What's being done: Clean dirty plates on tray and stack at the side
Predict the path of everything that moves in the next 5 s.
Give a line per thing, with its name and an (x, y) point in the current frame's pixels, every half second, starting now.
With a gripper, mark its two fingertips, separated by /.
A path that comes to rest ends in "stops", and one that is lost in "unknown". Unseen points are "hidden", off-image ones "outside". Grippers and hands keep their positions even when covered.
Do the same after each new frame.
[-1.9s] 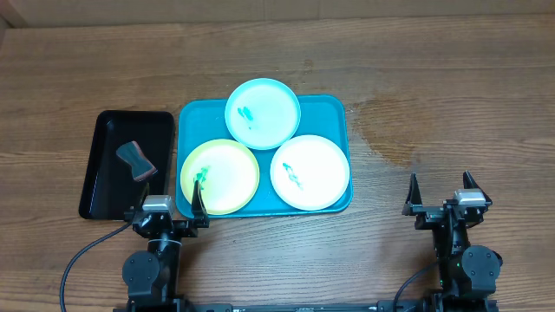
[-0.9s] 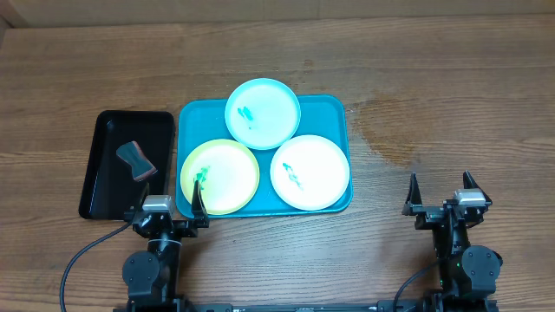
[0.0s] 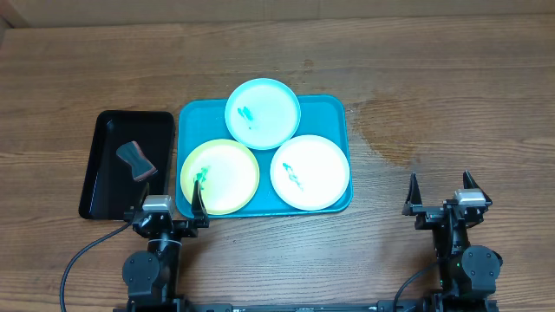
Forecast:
left gripper: (146, 183)/(197, 181) (148, 179)/(199, 179) (142, 176)/(202, 190) (144, 129)/(179, 156) (143, 109)/(163, 136) (138, 131)/(159, 139) (132, 153)/(154, 141) (127, 161)/(147, 151) (128, 163)/(151, 153) (126, 163)/(145, 156) (124, 164)/(138, 159)

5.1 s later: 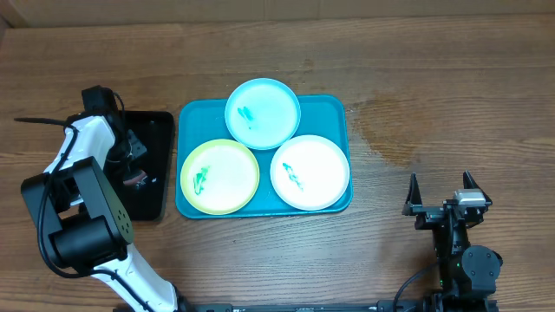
dark and pink sponge: (130, 165) (114, 142) (136, 148) (165, 157) (210, 168) (230, 174) stops
left gripper: (123, 164)/(137, 159) (106, 142)/(121, 135) (128, 149)/(143, 141) (157, 158)/(172, 152) (202, 169)/(218, 165) (214, 171)/(233, 165) (186, 156)/(212, 140) (184, 156)/(215, 136) (185, 157)/(216, 138) (186, 159)/(219, 140) (186, 159)/(212, 144)
right gripper: (414, 173)/(467, 171) (414, 173)/(467, 171) (414, 173)/(467, 171) (414, 173)/(467, 171) (414, 173)/(467, 171) (414, 173)/(468, 171) (414, 174)/(470, 168) (405, 174)/(464, 151) (386, 132)/(428, 98) (305, 129)/(309, 114) (271, 143)/(269, 129)

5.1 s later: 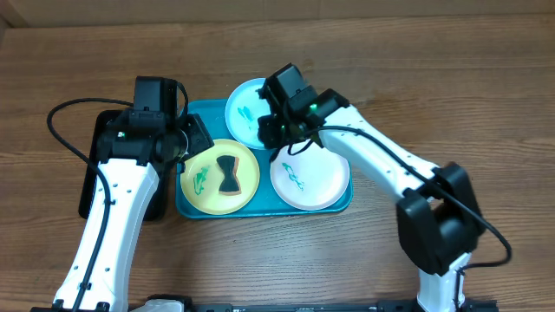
dark and pink sponge: (229, 175) (229, 175) (229, 175) (229, 175) (229, 175) (221, 176) (201, 168) (208, 163) (203, 171) (185, 174) (196, 180)
left gripper: (186, 159)/(211, 145) (189, 159)/(214, 145) (194, 164)/(216, 151) (200, 170)/(220, 161) (211, 175)/(229, 167) (212, 177)/(228, 172) (194, 168)/(210, 165) (201, 163)/(217, 160) (196, 170)/(211, 168) (178, 172)/(194, 171) (189, 177)/(204, 176)
right gripper: (265, 146)/(261, 132) (255, 162)/(251, 150) (254, 167)/(249, 157) (255, 167)/(250, 159) (255, 167)/(250, 159) (255, 167)/(249, 159) stops

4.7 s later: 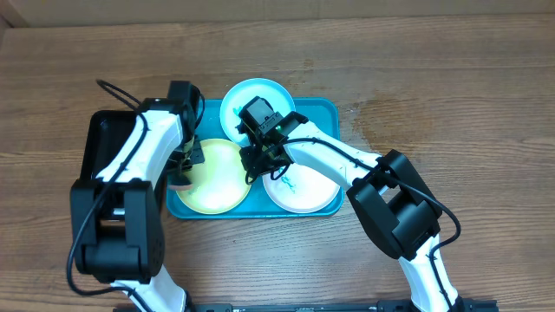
dark and pink sponge: (180, 172) (206, 185) (188, 174) (165, 153) (120, 151) (107, 158) (131, 158) (161, 159) (187, 161) (194, 166) (201, 171)
yellow plate: (213, 177) (217, 177) (217, 176) (220, 169) (219, 142) (215, 145) (215, 159) (219, 164) stops
light blue plate: (258, 114) (258, 113) (258, 112) (259, 111) (261, 111) (261, 111) (262, 110) (264, 107) (266, 106) stops
left gripper: (173, 171)/(189, 170) (199, 182)/(214, 179) (181, 172)/(196, 171) (158, 153)/(174, 149) (112, 153)/(127, 144) (98, 161)/(110, 150) (122, 160)/(134, 150) (153, 160)/(166, 152) (179, 160)/(194, 155) (187, 165)/(202, 161) (193, 169)/(209, 166)
right gripper: (249, 168)/(244, 160) (251, 166)/(246, 158) (252, 165)/(247, 157) (251, 158)/(246, 150) (242, 133)/(237, 126) (240, 138)/(234, 131) (246, 152)/(240, 145) (250, 158)/(245, 150) (254, 162)/(249, 154) stops

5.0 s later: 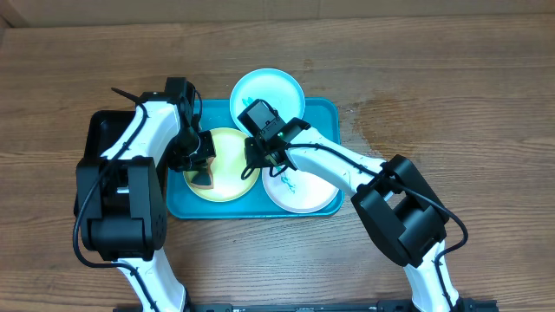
dark and pink sponge: (201, 171) (196, 165) (191, 159) (201, 158) (205, 167) hidden hidden (72, 160) (72, 160) (74, 158) (75, 155)
yellow plate: (221, 165) (218, 160) (215, 156) (219, 159) (220, 159) (210, 153) (200, 146) (212, 106) (210, 115) (258, 100) (304, 94)
left gripper: (193, 169)/(209, 166) (189, 164)/(204, 162) (184, 159)/(199, 156) (194, 157)/(209, 154) (197, 167)/(212, 163) (141, 158)/(157, 147) (85, 149)/(101, 132) (65, 164)/(77, 151) (65, 164)/(77, 151) (67, 162)/(78, 148) (68, 160)/(79, 146)
right gripper: (254, 160)/(249, 153) (252, 158)/(247, 151) (251, 157)/(245, 149) (253, 157)/(248, 149) (254, 157)/(249, 149) (240, 149)/(235, 141) (226, 140)/(220, 133) (232, 119)/(227, 111) (232, 121)/(226, 114) (293, 101)/(288, 93) (342, 89)/(336, 80)

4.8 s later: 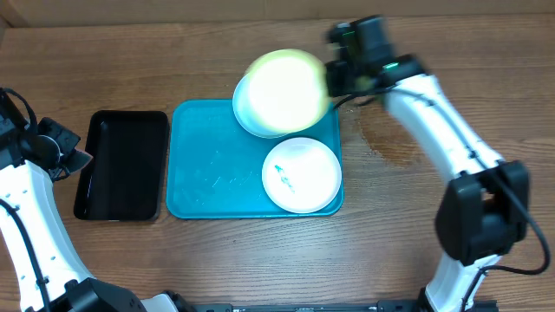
dark and pink sponge: (75, 156) (76, 155) (77, 153) (84, 149) (95, 144) (99, 141) (100, 141) (101, 141) (135, 137) (130, 150) (134, 163)
yellow plate: (287, 91) (329, 99) (370, 108) (387, 111) stops
light blue plate: (270, 101) (270, 101) (270, 101) (270, 101) (270, 101) (269, 102) (257, 120) (236, 147) (232, 153) (228, 157) (228, 157)
white plate: (302, 175) (302, 175) (302, 175) (302, 175) (302, 175) (302, 175) (303, 179) (304, 185) stops
left gripper: (68, 160)/(79, 146) (69, 159)/(80, 145) (71, 157)/(81, 144) (77, 154)/(88, 140) (87, 149)/(98, 135) (91, 146)/(102, 133) (92, 146)/(103, 133) (93, 146)/(105, 133) (127, 144)/(139, 131) (122, 152)/(138, 144) (127, 163)/(142, 157)
right gripper: (330, 88)/(324, 81) (362, 89)/(354, 79) (394, 91)/(383, 78) (375, 96)/(364, 82) (323, 105)/(314, 91) (302, 108)/(296, 98) (290, 120)/(284, 113) (269, 141)/(263, 133) (266, 146)/(260, 139) stops

